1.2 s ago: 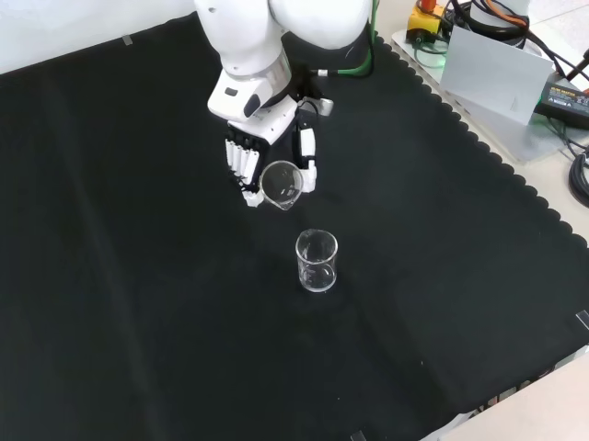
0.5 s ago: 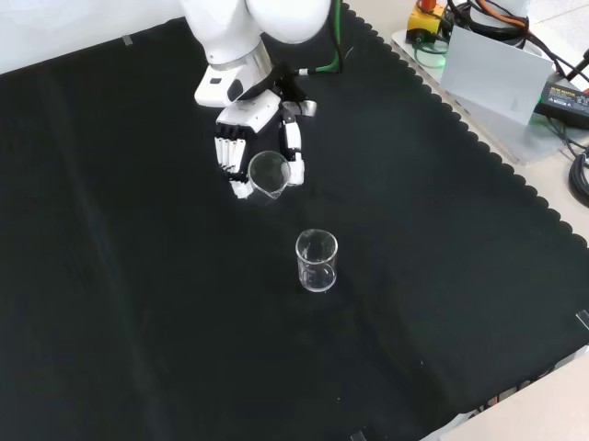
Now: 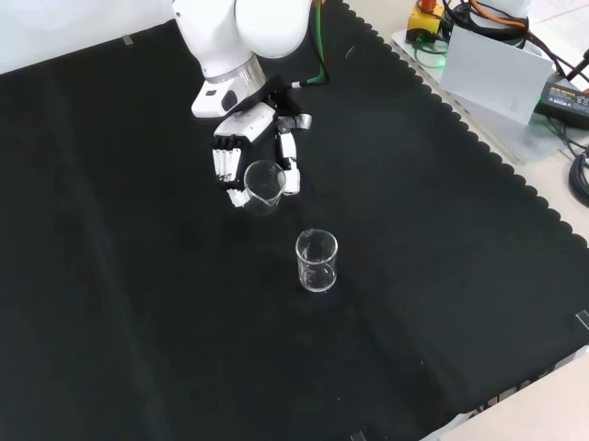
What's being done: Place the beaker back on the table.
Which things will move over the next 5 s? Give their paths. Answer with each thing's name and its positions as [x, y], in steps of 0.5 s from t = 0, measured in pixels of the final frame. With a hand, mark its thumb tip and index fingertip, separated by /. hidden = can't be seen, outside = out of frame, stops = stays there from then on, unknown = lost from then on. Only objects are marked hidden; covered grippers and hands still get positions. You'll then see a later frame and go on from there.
clear glass beaker: [264, 188] [262, 201] [259, 211] [256, 217] [253, 220] [254, 224] stops
white robot hand: [290, 190]/[242, 203] [288, 203]/[240, 215] [286, 213]/[238, 224] [283, 219]/[235, 229] [280, 222]/[233, 233] [280, 226]/[234, 236] [282, 230]/[235, 239] [282, 231]/[235, 240] [283, 232]/[237, 242] [282, 231]/[236, 240] [281, 228]/[229, 236]

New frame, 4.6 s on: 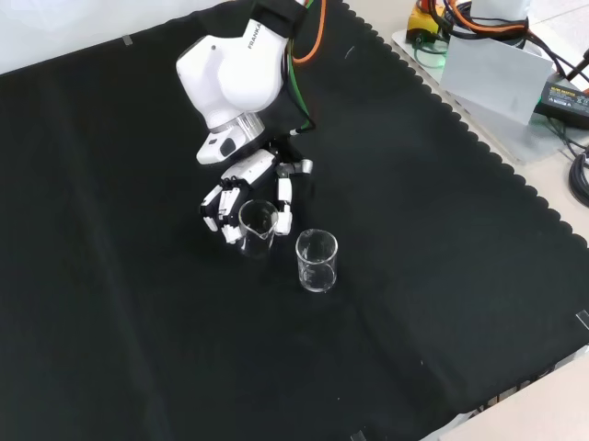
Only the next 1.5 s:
white robot hand: [282, 231]/[236, 240] [281, 227]/[227, 235] [280, 221]/[219, 227] [280, 209]/[217, 212]

